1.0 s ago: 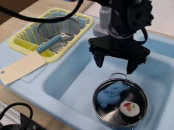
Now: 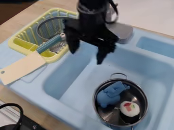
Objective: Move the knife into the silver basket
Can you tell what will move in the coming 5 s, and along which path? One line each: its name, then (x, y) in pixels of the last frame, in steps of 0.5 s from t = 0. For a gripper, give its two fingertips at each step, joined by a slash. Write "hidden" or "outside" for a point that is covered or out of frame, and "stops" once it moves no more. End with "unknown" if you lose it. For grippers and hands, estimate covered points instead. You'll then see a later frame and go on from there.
toy cleaver knife with teal handle: (29, 61) (29, 61) (29, 61) (29, 61) (29, 61) (29, 61) (29, 61) (29, 59) (32, 49) (40, 41) (50, 33)
black robot gripper: (73, 53)/(99, 64) (59, 49)/(82, 61) (47, 43)/(67, 57) (43, 39)/(61, 51) (43, 40)/(59, 50) (45, 41)/(57, 49) (47, 42)/(55, 48) (47, 40)/(53, 45) (47, 32)/(54, 37) (53, 25)/(59, 30) (59, 18)/(66, 22)

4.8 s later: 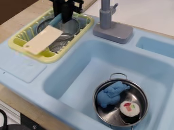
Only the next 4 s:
toy cleaver knife with teal handle: (47, 34) (54, 31) (58, 31) (52, 21) (61, 21) (67, 22) (69, 26) (69, 29) (69, 30)
black robot gripper: (58, 19)/(65, 23) (61, 16)/(69, 20) (60, 15)/(67, 19) (55, 7)/(63, 11) (72, 9)/(78, 14) (83, 11)/(88, 16) (84, 9)/(90, 18) (80, 7)/(89, 20) (73, 10)/(84, 24)

